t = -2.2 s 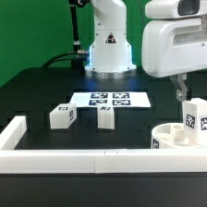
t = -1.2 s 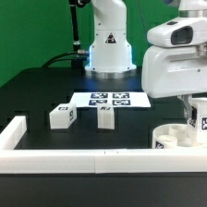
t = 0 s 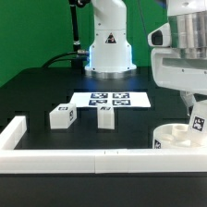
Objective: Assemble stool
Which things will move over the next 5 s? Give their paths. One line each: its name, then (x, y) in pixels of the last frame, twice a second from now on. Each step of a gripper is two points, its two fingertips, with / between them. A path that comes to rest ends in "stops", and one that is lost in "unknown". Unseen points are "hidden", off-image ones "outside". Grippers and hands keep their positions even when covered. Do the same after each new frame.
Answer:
white tagged stool leg: (201, 124) (202, 124) (205, 127) (205, 128) (202, 128) (200, 127) stops
gripper: (197, 117)/outside (202, 116)/outside outside/(205, 124) outside/(202, 124) outside/(199, 125) outside/(198, 124) outside/(195, 117) outside/(197, 103) outside/(196, 104) (157, 86)/(151, 78) (149, 88)/(158, 78)

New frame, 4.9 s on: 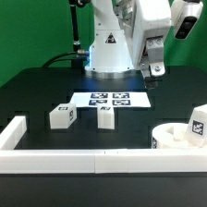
gripper: (150, 87)/(157, 78) (133, 90)/(160, 83) (112, 92)/(149, 86) (96, 100)/(134, 98) (97, 102)/(135, 100) (101, 102)/(138, 98) (92, 107)/(127, 103) (81, 111)/(115, 110) (82, 107)/(114, 106) (87, 109)/(118, 109) (88, 116)/(119, 117)

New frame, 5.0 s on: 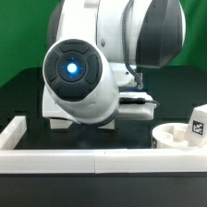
white tagged stool leg: (106, 115) (104, 116) (105, 113) (108, 96) (114, 79) (132, 60) (147, 74) (162, 88) (173, 100) (171, 103) (169, 103)
gripper: (88, 116)/(119, 117) (96, 116)/(111, 116) (97, 113)/(112, 113) (99, 80)/(116, 81) (114, 74)/(132, 74) (120, 52)/(140, 50) (134, 63)/(154, 64) (151, 72)/(173, 72) (164, 86)/(184, 88) (163, 87)/(183, 90) (162, 87)/(181, 90)

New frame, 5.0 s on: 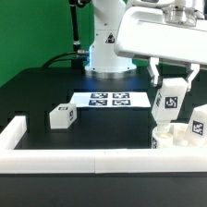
white tagged stool leg: (169, 103) (170, 106) (170, 109) (170, 113) (170, 116) stops
gripper: (162, 87)/(181, 90) (161, 90)/(180, 93) (164, 93)/(182, 96) (163, 101)/(181, 104) (163, 101)/(181, 104) (154, 100)/(190, 106) (154, 91)/(192, 97) (146, 57)/(186, 61) (138, 52)/(179, 57) (135, 54)/(176, 56) (141, 51)/(183, 52)

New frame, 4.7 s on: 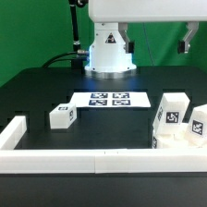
gripper: (135, 53)/(177, 52) (137, 51)/(179, 52) (139, 65)/(176, 63) (136, 66)/(165, 62) (173, 78)/(179, 71) (168, 78)/(165, 70) (170, 91)/(169, 79) (162, 107)/(164, 94) (164, 108)/(166, 95) (159, 108)/(163, 96) (140, 106)/(146, 96)

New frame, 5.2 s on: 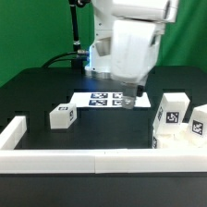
round white stool seat: (181, 141) (181, 141) (181, 141) (181, 141) (181, 141) (181, 141) (172, 139) (175, 139) (177, 139) (175, 137) (173, 138)
white tagged stool leg: (200, 127) (200, 127) (200, 127) (200, 127) (200, 127) (200, 127) (196, 119) (198, 119) (198, 117) (192, 114) (187, 112)
white tagged stool leg: (171, 116) (171, 116) (171, 116) (171, 116) (170, 116) (170, 116) (170, 116) (175, 118) (181, 120) (187, 121) (188, 122)
gripper: (128, 105)/(135, 96) (137, 104)/(142, 93) (153, 96)/(155, 88) (177, 99)/(172, 91) (188, 110)/(181, 100) (174, 113)/(170, 103) (172, 111)/(170, 105) (170, 112)/(171, 107) (179, 112)/(194, 110) (181, 111)/(201, 113) (178, 113)/(199, 118)

